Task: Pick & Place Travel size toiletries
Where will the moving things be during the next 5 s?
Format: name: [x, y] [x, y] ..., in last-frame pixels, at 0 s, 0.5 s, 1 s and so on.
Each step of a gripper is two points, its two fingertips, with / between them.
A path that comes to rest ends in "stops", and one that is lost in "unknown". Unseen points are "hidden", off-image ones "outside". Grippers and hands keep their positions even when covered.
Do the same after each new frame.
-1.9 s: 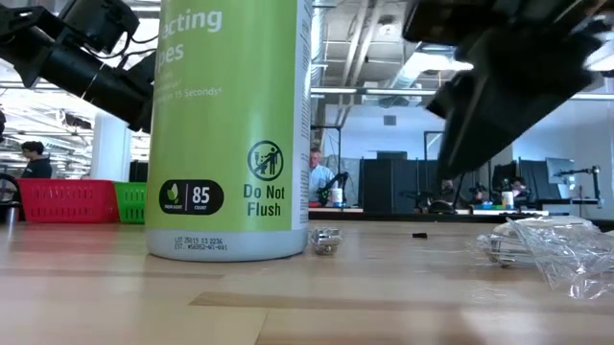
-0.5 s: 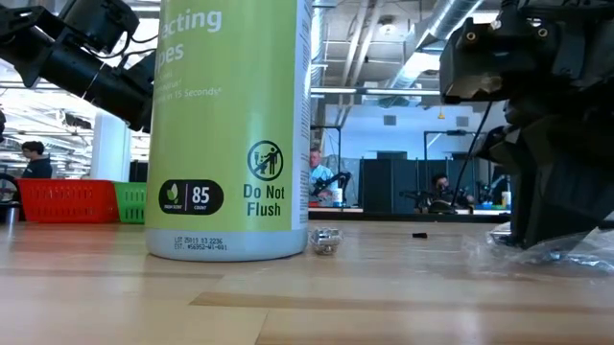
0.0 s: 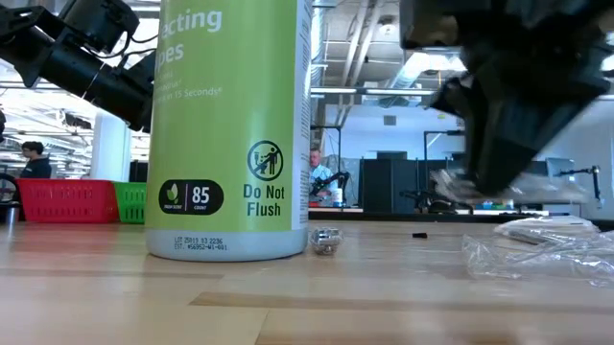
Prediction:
metal grooming tool in clear packet: [508, 188] [384, 130] [311, 90] hidden hidden hidden hidden hidden hidden hidden hidden
robot's left gripper: [197, 137]/[204, 138] [207, 128]/[213, 127] [214, 119]/[218, 116] [224, 94]/[225, 87] [228, 57]/[226, 46] [231, 36]/[229, 23] [253, 36]/[253, 24] [264, 31]/[264, 27] [265, 41]/[265, 40] [256, 67]/[256, 67] [205, 107]/[206, 106]
robot's right gripper: [474, 195]/[469, 195] [364, 133]/[362, 133] [304, 92]/[304, 92] [261, 55]/[262, 56] [232, 17]/[234, 18] [229, 8]/[231, 10] [231, 11]/[232, 12] [232, 15]/[234, 17] [232, 17]/[235, 20] [247, 45]/[251, 47] [267, 74]/[273, 78]

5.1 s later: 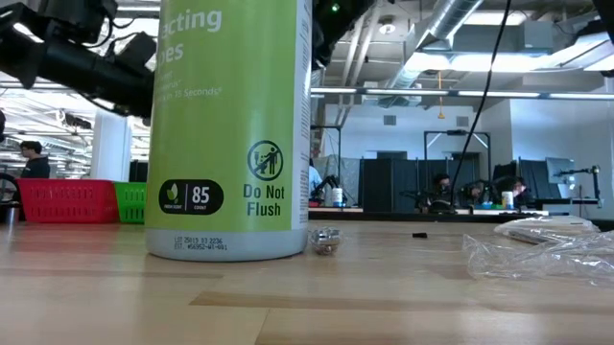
metal grooming tool in clear packet: hidden hidden [119, 153] [106, 172] hidden hidden hidden hidden hidden hidden hidden
packet of cotton swabs: [547, 230] [547, 230] [547, 230] [547, 230] [547, 230] [547, 230] [547, 230] [547, 230] [541, 224] [531, 214] [522, 204]
robot's left gripper: [196, 115]/[197, 115] [157, 156]/[158, 156] [116, 174]/[118, 174] [100, 191]/[103, 191] [106, 188]/[114, 189] [137, 172]/[144, 172] [143, 168]/[149, 167] [164, 151]/[170, 149] [167, 149]/[173, 146] stops
robot's right gripper: [273, 82]/[279, 85] [315, 117]/[318, 117] [333, 126]/[334, 126] [344, 131]/[345, 131] [346, 132]/[348, 132] [379, 140]/[381, 141] [458, 177]/[462, 178] [520, 204]/[522, 202] [547, 221]/[549, 216] [558, 227]/[559, 226] [524, 184]/[524, 184]

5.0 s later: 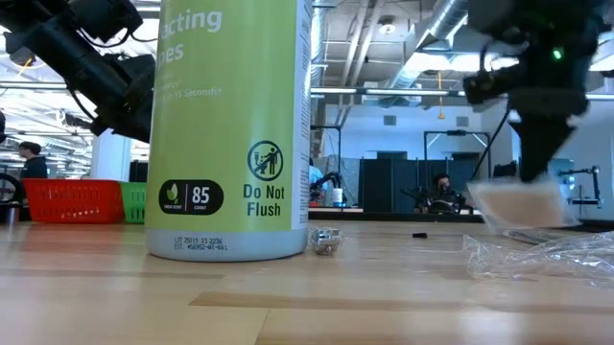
packet of cotton swabs: [522, 204] [426, 128] [335, 77] hidden hidden hidden hidden hidden hidden hidden hidden
robot's left gripper: [171, 145]/[176, 142] [192, 124]/[197, 119] [215, 85]/[216, 79] [237, 42]/[237, 34] [259, 35]/[257, 21] [257, 10]/outside outside [254, 2]/[254, 1] [254, 32]/[254, 32] [217, 102]/[217, 102] [199, 144]/[199, 144]
robot's right gripper: [524, 184]/[524, 184] [435, 111]/[435, 111] [347, 62]/[347, 62] outside outside outside outside outside outside/[318, 11] [332, 38]/[332, 50] [330, 60]/[330, 68]

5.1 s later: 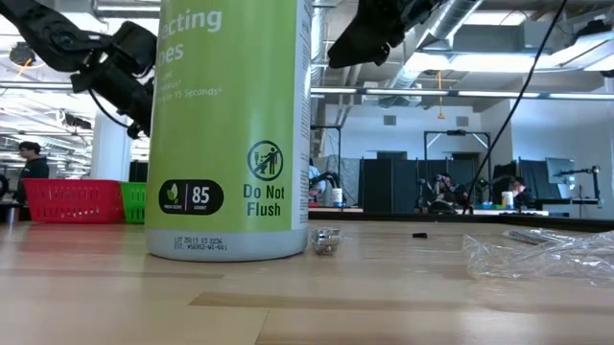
robot's left gripper: [197, 150]/[197, 150] [190, 169]/[190, 169] [194, 175]/[195, 175] [182, 184]/[188, 185] [184, 162]/[196, 162] [195, 152]/[204, 147] [217, 143]/[222, 135] stops
robot's right gripper: [329, 59]/[329, 67] [330, 60]/[330, 67] [329, 60]/[330, 67] [329, 60]/[330, 67] [329, 60]/[330, 67] [351, 81]/[352, 88] [460, 113]/[460, 120] [593, 137]/[582, 143] outside outside/[602, 154] outside

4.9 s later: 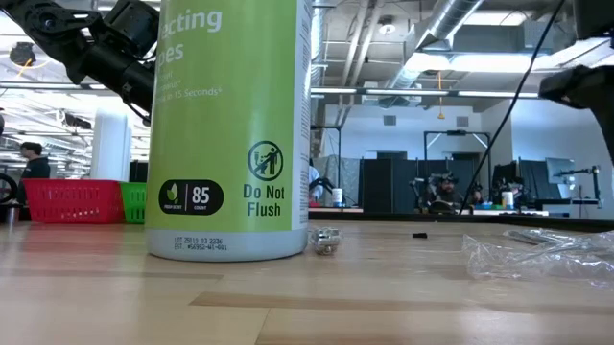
dark gray toiletry container: hidden hidden hidden hidden hidden [430, 121] [351, 81] [311, 56] hidden hidden hidden
robot's left gripper: [220, 139]/[225, 132] [220, 139]/[225, 132] [220, 139]/[225, 132] [220, 139]/[225, 132] [220, 139]/[225, 132] [220, 139]/[226, 132] [228, 125]/[233, 118] [249, 71]/[251, 60] [266, 52]/[268, 40] [278, 57]/[278, 47] [278, 50]/[277, 39]
robot's right gripper: outside outside outside outside outside/[581, 190] [469, 146]/[449, 144] [351, 105]/[349, 105] [313, 62]/[318, 65] [302, 48]/[309, 52] [278, 58]/[286, 60] [286, 64]/[294, 66]

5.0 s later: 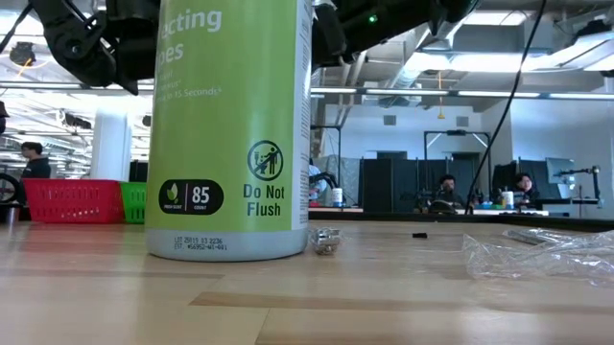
robot's left gripper: [278, 50]/[277, 39] [278, 46]/[278, 36] [279, 50]/[281, 38] [285, 45]/[286, 31] [295, 54]/[296, 43] [295, 52]/[295, 42] [294, 50]/[294, 39] [256, 73]/[261, 66] [207, 117]/[220, 117] [179, 139]/[193, 141] [159, 146]/[175, 149]
robot's right gripper: [286, 64]/[294, 66] [276, 69]/[285, 71] [274, 73]/[282, 75] [266, 72]/[274, 75] [265, 70]/[272, 73] [265, 70]/[273, 75] [270, 82]/[278, 86] [284, 107]/[292, 110] stops

